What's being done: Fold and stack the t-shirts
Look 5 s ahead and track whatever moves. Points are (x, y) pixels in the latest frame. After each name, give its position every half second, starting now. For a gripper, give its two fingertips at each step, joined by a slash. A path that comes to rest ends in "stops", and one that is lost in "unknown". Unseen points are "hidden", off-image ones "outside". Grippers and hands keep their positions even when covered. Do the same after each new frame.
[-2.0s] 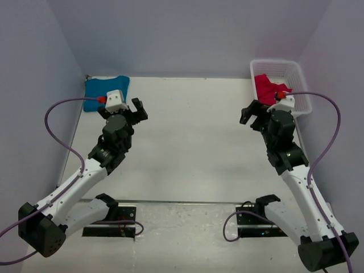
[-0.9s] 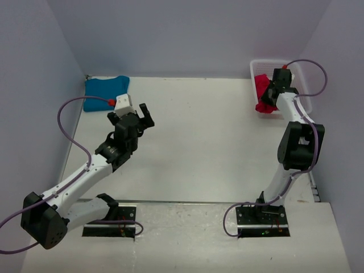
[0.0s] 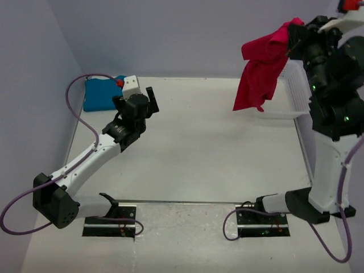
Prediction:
red t-shirt: (263, 68) (249, 158) (202, 138) (198, 135) (198, 135) (198, 135) (198, 135) (198, 135) (198, 135) (198, 136) (186, 145)
robot's left gripper: (129, 104)/(151, 99) (122, 96)/(143, 93) (134, 102)/(154, 102) (164, 136)/(174, 139) (190, 163)/(199, 169) (191, 162)/(199, 167) (191, 164)/(197, 168) (194, 168)/(200, 172) (192, 168)/(195, 170) (186, 160)/(186, 160) (150, 158)/(150, 158)
robot's right gripper: (293, 24)/(293, 24) (269, 82)/(269, 82) (191, 58)/(204, 56) (222, 99)/(237, 99) (224, 140)/(236, 141) (225, 141)/(236, 141) (224, 140)/(235, 140) (223, 140)/(234, 140) (222, 140)/(233, 140) (220, 142)/(230, 143) (211, 140)/(221, 141)

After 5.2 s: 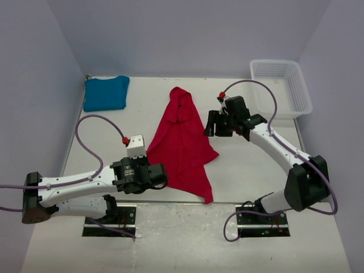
red t-shirt: (181, 149) (181, 149) (181, 149) (181, 149) (181, 149) (181, 149) (181, 149) (181, 149) (187, 138) (199, 135) (215, 142)
robot's left gripper: (141, 163)/(141, 163) (144, 164)/(144, 164) (146, 164)/(146, 164) (145, 164)/(145, 164) (146, 164)/(146, 164) (145, 164)/(145, 164) (144, 165)/(144, 165) (147, 162)/(147, 162) (145, 139)/(145, 139) (120, 111)/(120, 111) (107, 87)/(107, 87)
robot's right gripper: (204, 134)/(215, 134) (177, 114)/(182, 115) (168, 126)/(173, 126) (168, 127)/(174, 127) (172, 120)/(178, 121) (172, 121)/(177, 121) (173, 118)/(173, 118) (179, 106)/(179, 106) (219, 67)/(219, 67) (270, 75)/(270, 75) (306, 89)/(306, 89)

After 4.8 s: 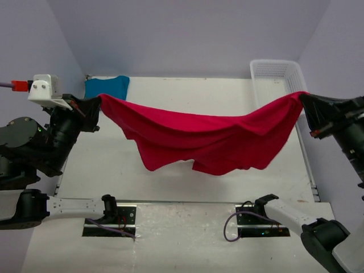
red t-shirt: (206, 136) (225, 148) (210, 111) (209, 115) (205, 127) (199, 81) (189, 65) (189, 114) (191, 97) (193, 53) (194, 86)
robot's left gripper: (102, 97)/(102, 97) (144, 89)/(144, 89) (105, 61)/(105, 61) (71, 60)/(71, 60) (127, 51)/(127, 51) (108, 26)/(108, 26) (95, 34)/(95, 34) (58, 17)/(58, 17) (122, 29)/(122, 29) (108, 23)/(108, 23) (123, 76)/(123, 76)
robot's right gripper: (301, 90)/(301, 90) (292, 69)/(292, 69) (306, 64)/(306, 64) (343, 88)/(343, 88) (280, 34)/(280, 34) (269, 24)/(269, 24) (281, 39)/(281, 39) (346, 40)/(346, 40) (264, 20)/(264, 20) (274, 23)/(274, 23) (257, 86)/(257, 86)

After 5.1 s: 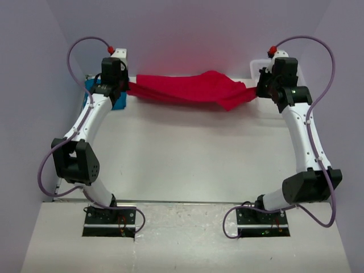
red t-shirt: (194, 90) (190, 117) (188, 121) stops
robot's left gripper: (124, 82)/(124, 82) (116, 112)/(116, 112) (118, 132)/(118, 132) (120, 133)/(120, 133) (121, 124)/(121, 124) (122, 122)/(122, 122) (123, 123)/(123, 123) (122, 123)/(122, 123) (120, 124)/(123, 123) (114, 120)/(129, 116) (123, 122)/(138, 118)
robot's right gripper: (257, 89)/(257, 89) (245, 123)/(245, 123) (245, 136)/(245, 136) (243, 138)/(243, 138) (242, 129)/(242, 129) (241, 125)/(241, 125) (242, 123)/(242, 123) (240, 120)/(240, 120) (238, 119)/(238, 119) (236, 114)/(236, 114) (230, 112)/(243, 116)

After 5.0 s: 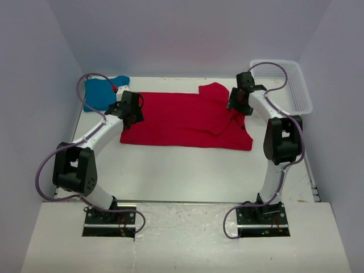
robot's left gripper: (121, 122)/(137, 118) (143, 123)/(157, 122) (143, 123)/(157, 122) (143, 123)/(157, 121) (143, 124)/(157, 123) (143, 125)/(157, 123) (143, 125)/(157, 124) (143, 125)/(157, 124) (143, 127)/(157, 126) (174, 128)/(175, 128) (192, 134)/(192, 134)
robot's right gripper: (231, 111)/(243, 114) (217, 128)/(225, 129) (212, 131)/(219, 132) (211, 134)/(218, 135) (211, 136)/(218, 137) (212, 138)/(217, 139) (215, 139)/(217, 139) (216, 132)/(216, 132) (199, 104)/(210, 104) (222, 124)/(236, 126) (232, 136)/(238, 137)

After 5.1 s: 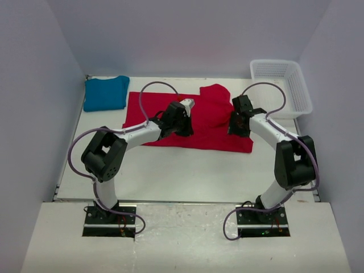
red t-shirt: (187, 120) (187, 120) (187, 120) (187, 120) (186, 122) (186, 125) (185, 128) stops
robot's left gripper: (193, 133)/(193, 133) (193, 140)/(193, 140) (193, 143)/(193, 143) (192, 146)/(192, 146) (191, 148)/(191, 148) (190, 150)/(190, 150) (190, 155)/(190, 155) (190, 153)/(190, 154) (208, 143)/(208, 143) (203, 144)/(203, 144) (185, 139)/(185, 139)
robot's right gripper: (231, 134)/(240, 136) (224, 122)/(224, 122) (225, 125)/(225, 125) (226, 123)/(226, 123) (226, 127)/(226, 127) (223, 129)/(223, 129) (216, 113)/(216, 113) (227, 114)/(228, 114) (233, 138)/(233, 138) (228, 150)/(228, 150) (225, 156)/(225, 156)

